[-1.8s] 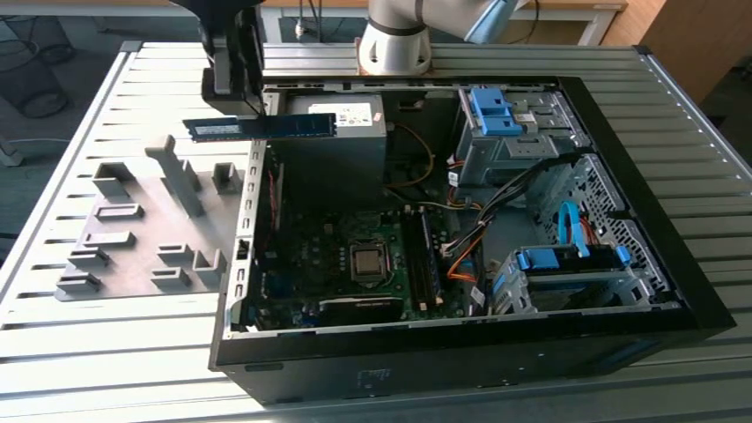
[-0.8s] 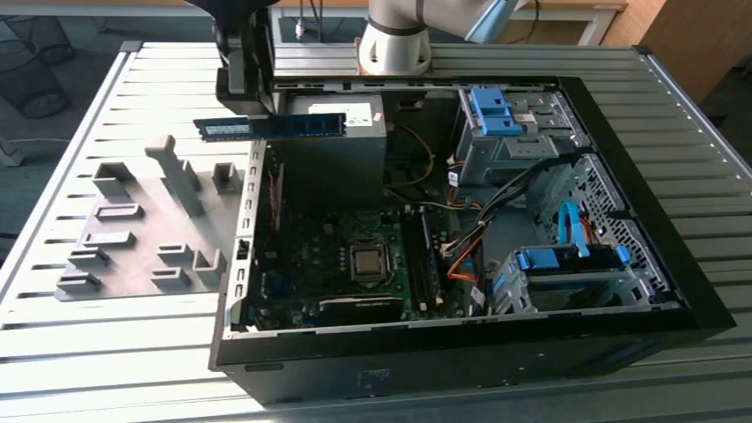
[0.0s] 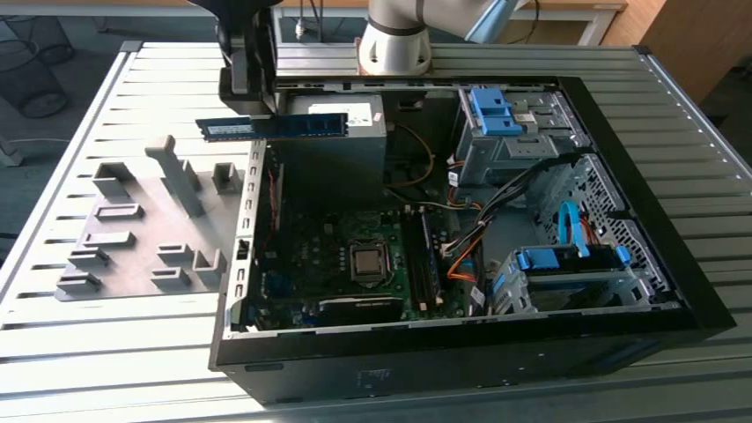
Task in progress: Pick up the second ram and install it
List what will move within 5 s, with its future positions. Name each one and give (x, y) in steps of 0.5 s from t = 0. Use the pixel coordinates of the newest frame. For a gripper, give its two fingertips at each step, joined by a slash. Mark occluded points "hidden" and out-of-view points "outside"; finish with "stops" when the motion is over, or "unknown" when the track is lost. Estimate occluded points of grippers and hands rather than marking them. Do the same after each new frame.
blue RAM stick: (274, 127) (275, 127) (276, 127) (277, 127) (279, 127) (283, 127) (285, 127) stops
gripper: (269, 147)/(269, 150) (271, 147)/(270, 150) (272, 147)/(272, 150) (273, 147)/(273, 150) (275, 147)/(274, 150) (276, 147)/(276, 150) (280, 147)/(280, 150) stops

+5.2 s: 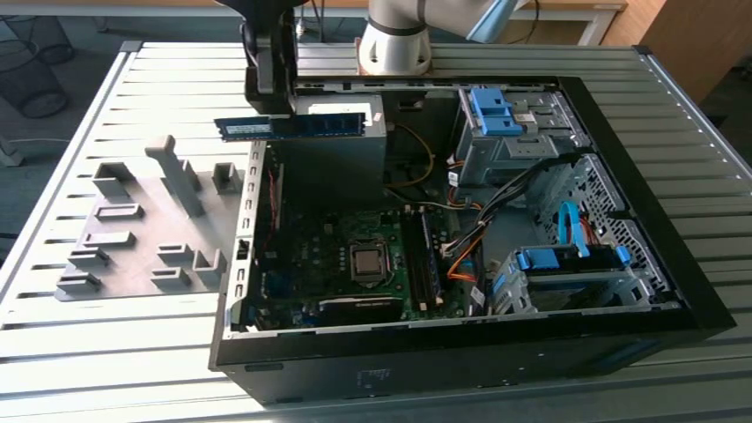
blue RAM stick: (290, 127) (292, 127) (293, 127) (294, 127) (296, 127) (297, 127) (299, 127) (300, 127) (302, 127) stops

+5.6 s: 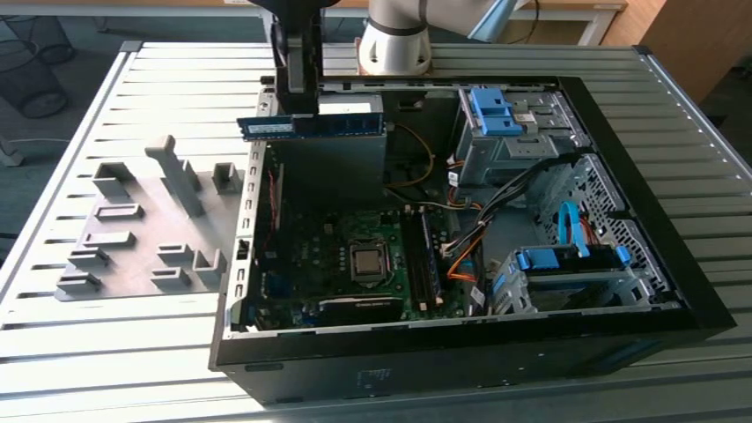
blue RAM stick: (311, 126) (314, 126) (316, 126) (318, 126) (321, 126) (323, 126) (325, 126) (327, 126) stops
gripper: (306, 146)/(306, 149) (308, 146)/(308, 149) (310, 146)/(310, 149) (313, 146)/(313, 149) (315, 146)/(315, 149) (317, 146)/(317, 149) (319, 146)/(319, 149) (321, 146)/(321, 149) stops

